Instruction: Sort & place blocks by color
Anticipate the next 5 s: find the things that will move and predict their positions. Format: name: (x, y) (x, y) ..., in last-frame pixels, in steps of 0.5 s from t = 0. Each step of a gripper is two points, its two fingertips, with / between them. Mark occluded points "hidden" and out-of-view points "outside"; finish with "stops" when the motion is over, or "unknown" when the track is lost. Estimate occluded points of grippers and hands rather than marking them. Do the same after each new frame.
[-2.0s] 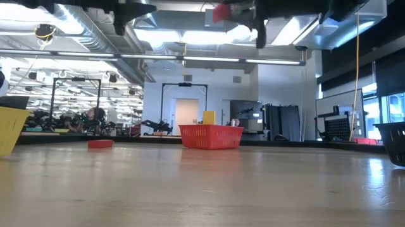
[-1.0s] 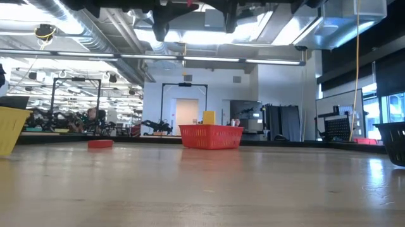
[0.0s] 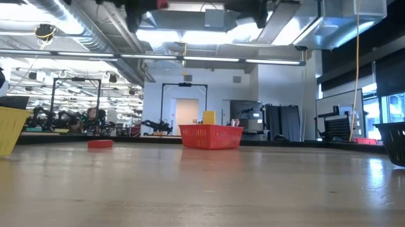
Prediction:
red block: (162, 2) (140, 1) (123, 1) hidden hidden hidden hidden hidden hidden hidden hidden
long red block: (100, 144) (100, 144) (100, 144) (100, 144) (100, 144) (100, 144) (100, 144) (100, 144) (100, 144) (100, 144) (110, 123)
yellow basket: (10, 131) (10, 131) (10, 131) (10, 131) (10, 131) (11, 131) (3, 125) stops
robot's left gripper: (168, 3)/outside outside (109, 14)/outside outside outside outside (41, 54)/(24, 28) (91, 115)/(110, 107) (93, 133)/(113, 128) (90, 145)/(110, 144) (96, 145)/(103, 145)
robot's right gripper: outside/(224, 7) outside/(233, 3) outside/(234, 3) outside/(235, 7) outside/(236, 11) outside/(237, 12) outside/(237, 14) outside/(237, 16) stops

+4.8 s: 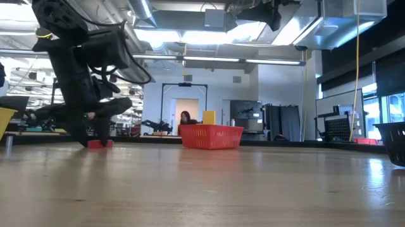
long red block: (100, 144) (124, 91) (149, 38) hidden hidden hidden hidden hidden hidden hidden hidden
robot's left gripper: (90, 146)/(106, 145) (120, 111)/(125, 109) (147, 34)/(146, 26) (73, 30)/(65, 21) outside outside outside outside outside outside (125, 0)/outside
robot's right gripper: outside/(237, 18) outside/(238, 18) outside/(216, 23) outside/(208, 25) outside/(208, 27) (209, 1)/(209, 30) (210, 5)/(210, 33) (210, 5)/(210, 33) (210, 4)/(210, 32) (210, 4)/(210, 32) (212, 1)/(212, 28)

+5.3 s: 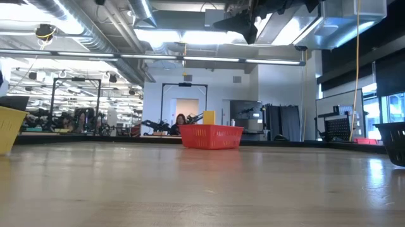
robot's right gripper: outside/(214, 26) outside/(214, 18) outside outside outside outside outside outside outside outside outside

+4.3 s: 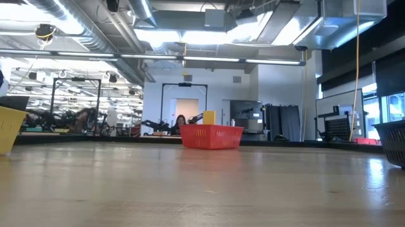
red block: hidden hidden hidden hidden (235, 17) (215, 10) (209, 3) hidden hidden hidden hidden
robot's left gripper: outside outside outside outside outside outside (216, 4)/outside outside outside outside outside
robot's right gripper: outside outside outside outside (216, 16)/(217, 30) (209, 0)/(210, 16) (204, 0)/(205, 16) outside outside outside outside

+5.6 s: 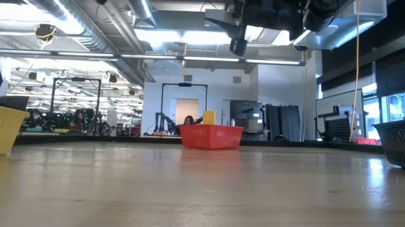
robot's left gripper: outside (117, 6)/outside (113, 10)/outside outside outside outside (103, 51)/(94, 42) (123, 1)/(123, 1) outside outside (127, 20)/(127, 20)
robot's right gripper: outside/(205, 18) (248, 20)/(251, 38) (264, 29)/(265, 42) (264, 30)/(266, 43) (264, 30)/(266, 43) (265, 32)/(267, 45) (265, 32)/(267, 45) (265, 32)/(267, 45) (265, 33)/(267, 45) (280, 19)/(280, 19) (289, 22)/(289, 22)

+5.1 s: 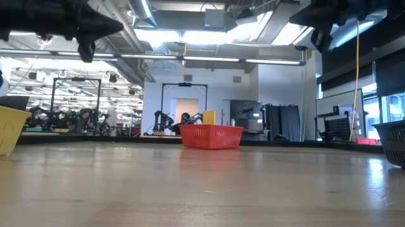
robot's left gripper: (124, 26)/(124, 26) (110, 44)/(110, 44) (105, 56)/(105, 56) stops
robot's right gripper: (289, 21)/(289, 21) (291, 20)/(291, 20) (293, 17)/(292, 18) outside (339, 20)/(339, 20) (330, 56)/(330, 56) stops

